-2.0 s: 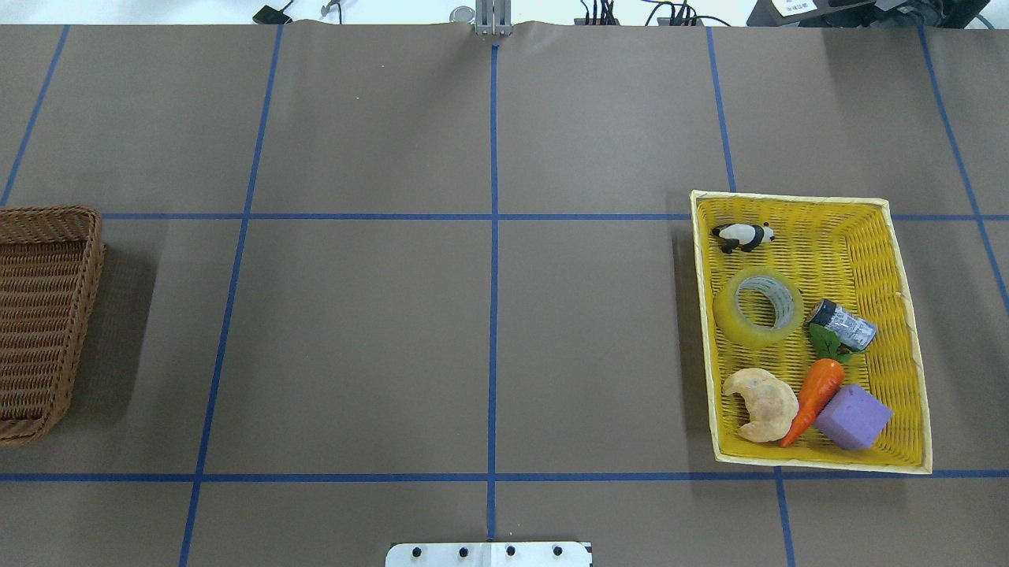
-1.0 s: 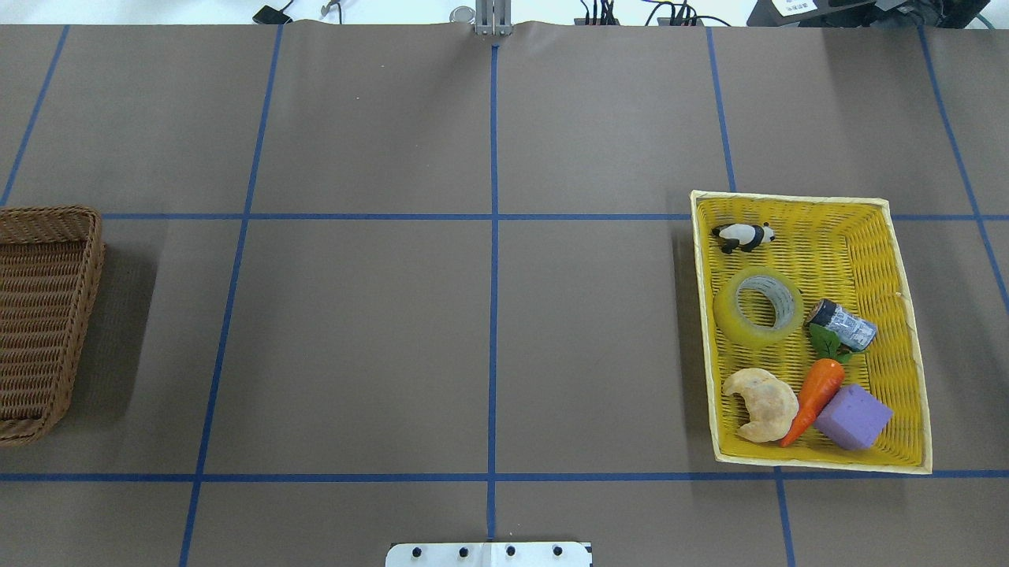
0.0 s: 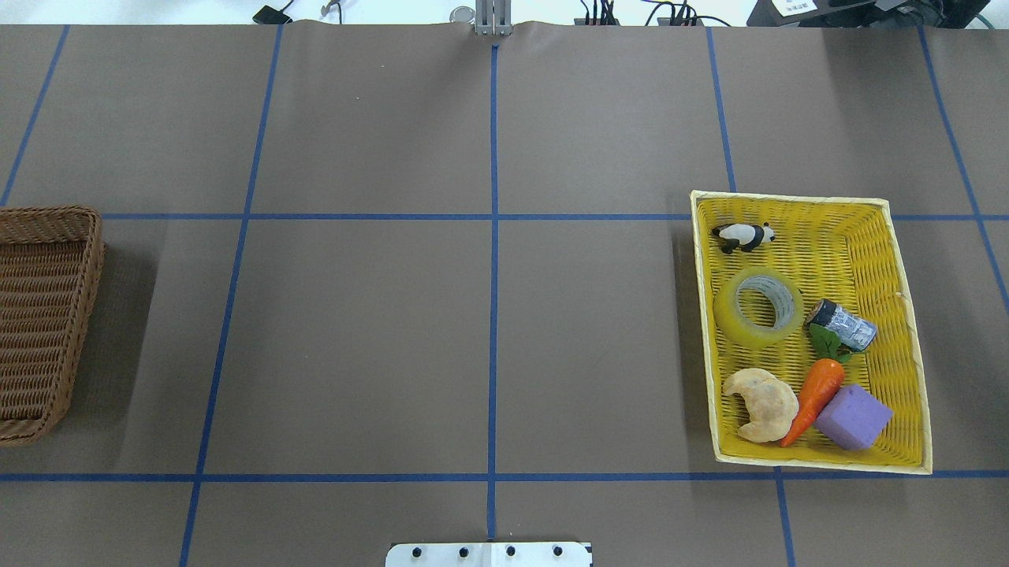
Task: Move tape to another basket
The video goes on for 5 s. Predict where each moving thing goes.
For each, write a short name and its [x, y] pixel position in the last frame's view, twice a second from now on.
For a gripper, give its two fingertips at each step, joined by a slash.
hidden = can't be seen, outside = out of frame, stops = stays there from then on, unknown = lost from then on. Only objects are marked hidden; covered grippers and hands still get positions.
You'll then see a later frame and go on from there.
yellow tape roll: [760, 307] [760, 307] [760, 307] [760, 307] [759, 307] [756, 304] [759, 286] [736, 222] [629, 180] [492, 195] [412, 210]
robot's left gripper: outside outside outside outside outside outside outside outside outside outside/[11, 134] [107, 133]/[143, 139]
robot's right gripper: outside [917, 132]/[963, 112] [820, 199]/[863, 173] [782, 266]/[823, 236] [762, 298]/[801, 267] [768, 300]/[780, 290] [775, 277]/[784, 270] [769, 205]/[779, 199] [651, 171]/[662, 167] [516, 192]/[530, 189] [442, 206]/[457, 203]

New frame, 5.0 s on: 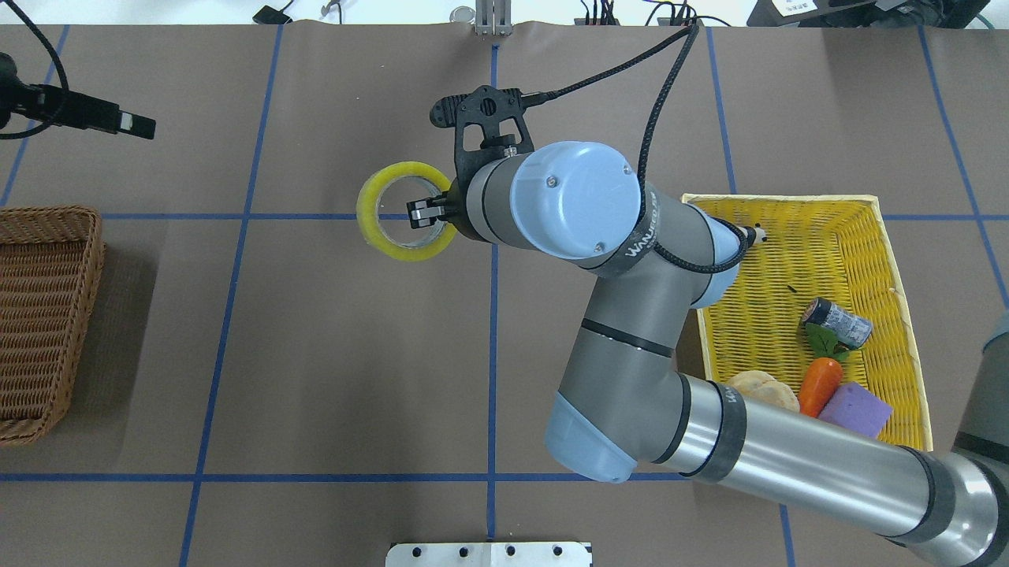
yellow tape roll: [407, 211] [358, 214] [340, 216] [333, 215] [327, 218] [319, 232] [309, 231] [252, 229] [129, 229] [33, 242] [4, 263]
robot's left gripper: [117, 135]/[151, 142] [240, 180]/[265, 190] [270, 202]/[291, 218] [284, 215]/[303, 232] [295, 221]/[308, 232] [294, 222]/[307, 232] [286, 223]/[299, 232] [239, 214]/[252, 221] [108, 204]/[121, 204] outside/[1, 240] outside
robot's right gripper: [438, 207]/[453, 204] [387, 209]/[403, 206] [371, 209]/[387, 206] [362, 208]/[378, 205] [356, 208]/[376, 204] [337, 218]/[406, 205] [379, 218]/[450, 204] [514, 135]/[580, 129] [684, 73]/[749, 60] [833, 46]/[895, 27] outside

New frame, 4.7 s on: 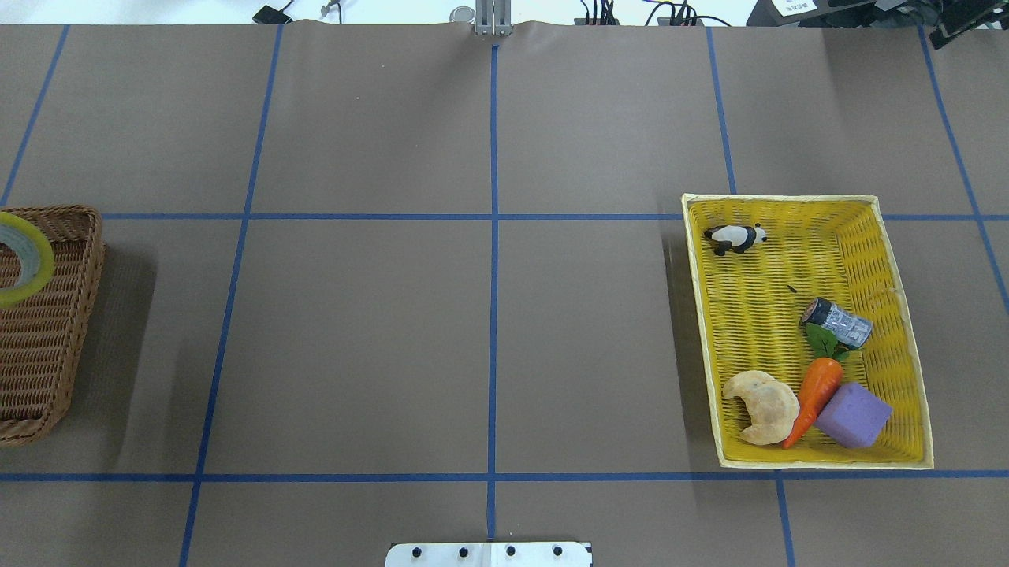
yellow tape roll: [6, 258] [1, 268] [0, 274] [0, 283] [0, 289] [5, 291] [13, 283] [11, 292] [11, 292] [13, 286] [14, 283]
robot's right gripper: [928, 46]/[990, 27] outside outside outside outside outside outside outside outside outside outside

